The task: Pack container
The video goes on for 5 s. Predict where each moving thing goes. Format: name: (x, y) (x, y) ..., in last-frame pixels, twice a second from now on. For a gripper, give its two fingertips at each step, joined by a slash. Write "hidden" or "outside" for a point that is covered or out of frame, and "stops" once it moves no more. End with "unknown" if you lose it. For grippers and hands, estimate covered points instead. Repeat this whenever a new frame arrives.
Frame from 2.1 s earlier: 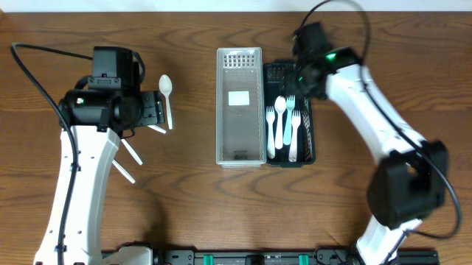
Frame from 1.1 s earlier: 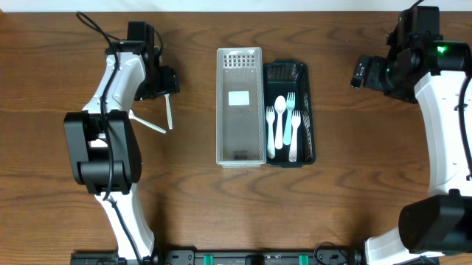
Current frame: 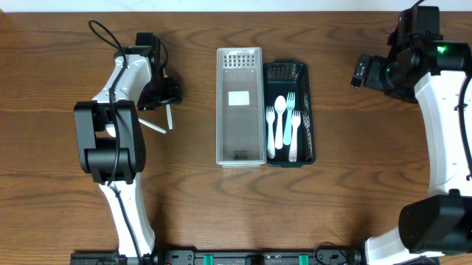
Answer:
white plastic spoon: (167, 99) (167, 99) (163, 99) (181, 91) (215, 91) (241, 116) (239, 124) stops
left gripper: (177, 94)/(150, 99) (171, 95)/(157, 97) (165, 94)/(158, 95) (183, 86)/(177, 87) (218, 87)/(211, 87) (247, 104)/(230, 101) (210, 96)/(182, 103) (145, 88)/(116, 116) (148, 96)/(124, 119) (149, 104)/(130, 121) (145, 108)/(134, 118)

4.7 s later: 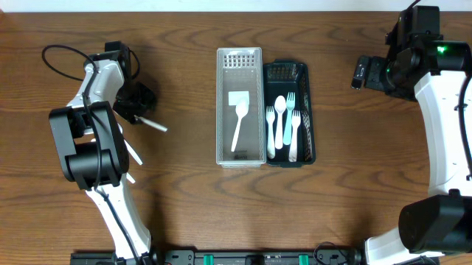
white plastic spoon: (139, 118) (141, 116) (152, 103) (195, 98) (231, 115) (234, 124) stops
left gripper: (149, 106)/(133, 121) (143, 109)/(135, 116) (152, 98)/(147, 102) (197, 92)/(190, 95) (242, 110)/(228, 108) (200, 95)/(162, 103) (144, 111)/(112, 139) (136, 126)/(109, 159) (134, 130)/(112, 156) (131, 132)/(114, 151) (127, 134)/(116, 145)

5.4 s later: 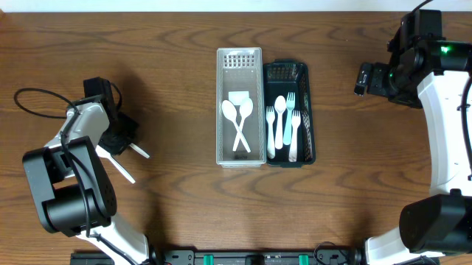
white plastic spoon: (125, 140) (131, 135) (185, 124) (240, 129) (240, 135) stops
white plastic spoon: (111, 159) (111, 159) (111, 159) (111, 159) (111, 159) (111, 159) (111, 159) (112, 158) (115, 156) (117, 155) (132, 137)
left gripper: (123, 135)/(119, 141) (129, 130)/(125, 135) (188, 119)/(181, 120) (246, 126)/(240, 124) (184, 127)/(162, 141) (102, 124)/(72, 162) (115, 142)/(90, 178) (119, 145)/(99, 174) (118, 147)/(105, 165) (117, 148)/(111, 156) (131, 131)/(126, 135)

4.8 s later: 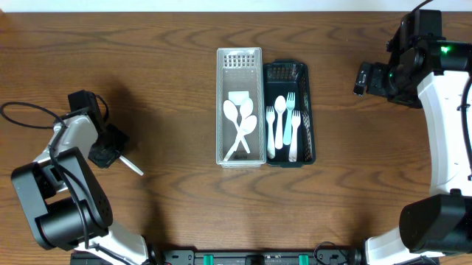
white plastic spoon: (118, 155) (147, 117) (217, 97) (226, 121) (229, 127) stops
clear plastic basket: (240, 107) (240, 107) (240, 107) (233, 107) stops
left gripper: (117, 149)/(112, 154) (148, 111)/(142, 114) (222, 90)/(213, 90) (245, 101)/(214, 98) (199, 65)/(149, 75) (155, 38)/(97, 56) (167, 62)/(111, 73) (195, 92)/(152, 97) (204, 95)/(162, 99) stops
right gripper: (358, 84)/(412, 97) (358, 84)/(413, 97) (358, 84)/(413, 97) (358, 80)/(413, 94) (364, 41)/(421, 57) (369, 20)/(426, 36) (357, 59)/(411, 67) (325, 83)/(368, 82) (313, 93)/(353, 91) stops

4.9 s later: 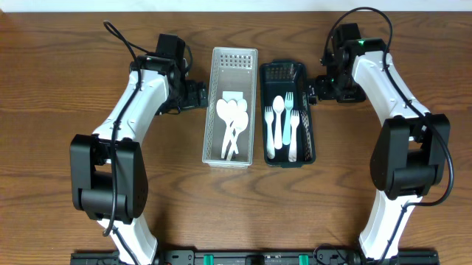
white plastic spoon: (237, 135) (242, 134) (245, 133) stops
left gripper: (205, 97)/(164, 102) (210, 99)/(168, 104) (211, 100)/(169, 104) (187, 96)/(144, 102) (169, 72)/(114, 79) (163, 82)/(97, 89) (156, 136)/(91, 143) (135, 152)/(77, 171) (126, 159)/(71, 183) stops
right gripper: (311, 94)/(351, 91) (310, 94)/(350, 91) (310, 94)/(350, 91) (315, 84)/(357, 83) (358, 53)/(411, 58) (424, 61)/(467, 78) (390, 135)/(448, 147) (373, 165)/(434, 174) (367, 177)/(428, 185) (365, 176)/(425, 182) (357, 152)/(409, 152)

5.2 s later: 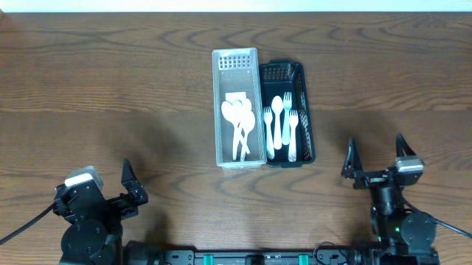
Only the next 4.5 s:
left gripper: (126, 159)/(71, 183) (126, 159)/(71, 183) (126, 159)/(71, 183) (126, 159)/(71, 183) (125, 163)/(69, 186) (123, 173)/(65, 196) (136, 155)/(88, 168) (153, 150)/(109, 157) (162, 150)/(118, 152) (163, 151)/(119, 152)
right gripper: (352, 138)/(400, 134) (340, 146)/(384, 139) (346, 146)/(388, 145) stops

